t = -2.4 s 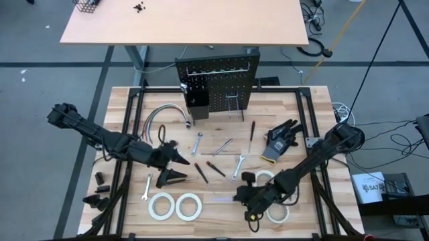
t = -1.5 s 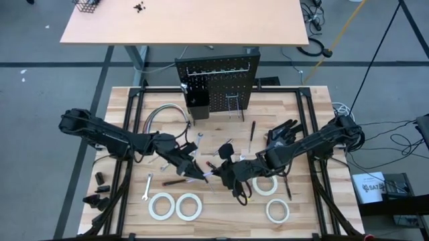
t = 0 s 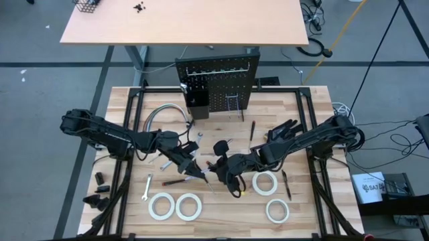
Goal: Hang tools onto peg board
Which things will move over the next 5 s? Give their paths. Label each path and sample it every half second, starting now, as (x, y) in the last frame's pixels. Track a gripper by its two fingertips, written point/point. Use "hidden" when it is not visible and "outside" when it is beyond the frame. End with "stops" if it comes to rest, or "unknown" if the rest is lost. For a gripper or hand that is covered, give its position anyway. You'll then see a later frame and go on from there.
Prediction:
lavender pen: (198, 174) (197, 175) (202, 167) (203, 157) (202, 139) (202, 139) (202, 139) (202, 140) (202, 142) (203, 148) (203, 151)
robot's left gripper: (204, 176)/(204, 177) (203, 177)/(203, 177) (205, 174)/(205, 174) (202, 164)/(201, 165) (206, 145)/(205, 146) (205, 143)/(205, 144) (206, 142)/(206, 142) (207, 141)/(207, 145) (194, 136)/(194, 142) (199, 140)/(198, 150) (204, 141)/(202, 152)
robot's right gripper: (210, 169)/(210, 169) (209, 170)/(208, 170) (211, 169)/(210, 163) (232, 161)/(232, 150) (212, 150)/(212, 140) (200, 145)/(201, 135) (200, 139)/(201, 134) (200, 138)/(200, 137) (202, 148)/(202, 147) stops

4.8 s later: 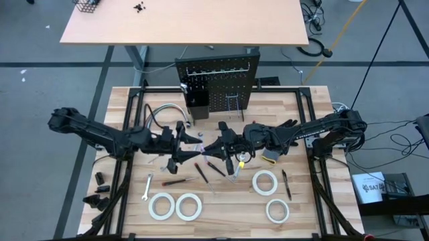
lavender pen: (203, 152) (204, 150) (202, 145) (198, 129) (188, 96) (190, 100) hidden hidden hidden hidden hidden
robot's left gripper: (203, 142)/(201, 152) (208, 141)/(207, 152) (208, 147)/(208, 148) (199, 121)/(200, 123) (191, 88)/(191, 88) (192, 87)/(193, 88) (181, 80)/(186, 84) (180, 113)/(182, 119) (190, 150)/(190, 155) (188, 159)/(188, 164) (182, 156)/(184, 161)
robot's right gripper: (202, 152)/(202, 151) (201, 148)/(201, 147) (202, 149)/(202, 148) (213, 143)/(213, 133) (223, 137)/(225, 127) (222, 140)/(224, 131) (223, 142)/(225, 133) (237, 148)/(242, 142) (226, 159)/(226, 150) (213, 170)/(214, 162) (226, 168)/(230, 161)

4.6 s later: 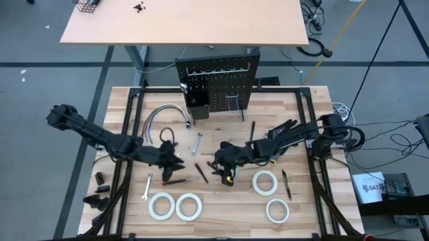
black pen: (286, 185) (286, 185) (286, 185) hidden hidden hidden (247, 163) (219, 159) (213, 155) (210, 146) (207, 134)
robot's left gripper: (183, 164)/(184, 168) (184, 154)/(186, 159) (185, 149)/(187, 154) (187, 148)/(189, 152) (188, 144)/(190, 148) (193, 147)/(194, 151) (201, 144)/(200, 147) (213, 151)/(212, 156) (215, 148)/(214, 153) (215, 148)/(215, 149) (206, 128)/(206, 128)
robot's right gripper: (212, 172)/(212, 164) (233, 165)/(238, 159) (276, 174)/(283, 170) (283, 184)/(291, 182) (284, 187)/(288, 185) (288, 184)/(288, 184) (246, 164)/(246, 163) (215, 161)/(215, 161) (212, 155)/(213, 154) (212, 154)/(213, 153) (223, 152)/(224, 145)

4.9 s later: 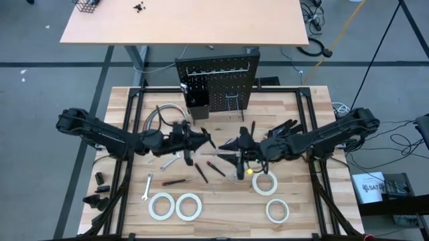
black pen: (208, 138) (200, 120) (191, 101) (190, 99) hidden hidden hidden hidden hidden hidden hidden
robot's left gripper: (210, 135)/(210, 136) (188, 96)/(189, 96) (187, 91)/(188, 91) (187, 93)/(190, 95) (176, 89)/(180, 92) (183, 119)/(185, 123) (189, 145)/(190, 150) (190, 157)/(191, 162) (191, 157)/(192, 163) (191, 155)/(192, 161) (191, 154)/(192, 159)
robot's right gripper: (218, 154)/(219, 147) (231, 150)/(232, 142) (232, 148)/(233, 141) (232, 146)/(233, 139) (232, 146)/(233, 139) (225, 149)/(228, 143) (221, 156)/(224, 150) (237, 146)/(242, 144) (233, 144)/(238, 141) (221, 163)/(221, 157) (220, 156)/(219, 149)

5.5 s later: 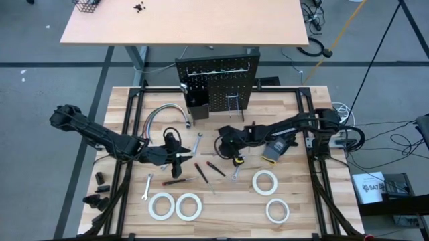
silver pen: hidden hidden hidden hidden hidden (212, 152) (202, 142) (197, 140) stops
robot's left gripper: (191, 151)/(192, 157) (191, 151)/(192, 156) (191, 152)/(192, 157) (191, 156)/(192, 161) (196, 160)/(196, 166) (192, 152)/(191, 157) (189, 145)/(187, 150) (198, 147)/(196, 154) (205, 142)/(204, 151) (207, 144)/(206, 152) (207, 148)/(207, 150)
robot's right gripper: (222, 154)/(219, 148) (221, 156)/(220, 151) (224, 160)/(224, 159) (217, 167)/(217, 167) (212, 159)/(212, 159) (213, 154)/(213, 154) (201, 141)/(201, 141) (193, 140)/(194, 140) (194, 139)/(194, 138) (194, 139)/(194, 138) (193, 145)/(194, 141)

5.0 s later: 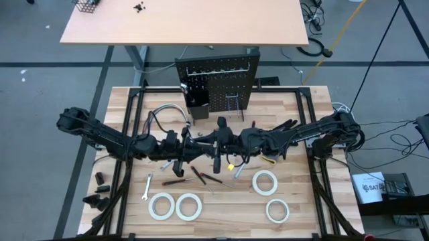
silver pen: (196, 143) (195, 149) (197, 154) (202, 156) (206, 156) (208, 157) (213, 157) (221, 158) (217, 163) (215, 159) (214, 160)
robot's left gripper: (207, 148)/(207, 150) (198, 153)/(198, 154) (201, 161)/(200, 161) (206, 164)/(206, 164) (213, 167)/(212, 167) (214, 165)/(213, 165) (214, 160)/(211, 163) (203, 146)/(201, 151) (199, 151)/(197, 158) (209, 150)/(206, 160) (216, 147)/(213, 159)
robot's right gripper: (193, 145)/(194, 141) (205, 151)/(205, 140) (205, 156)/(202, 153) (205, 150)/(203, 148) (205, 150)/(203, 148) (205, 153)/(205, 152) (213, 147)/(213, 146) (227, 151)/(227, 150) (217, 166)/(217, 165) (211, 164)/(211, 163) (211, 164)/(211, 163)

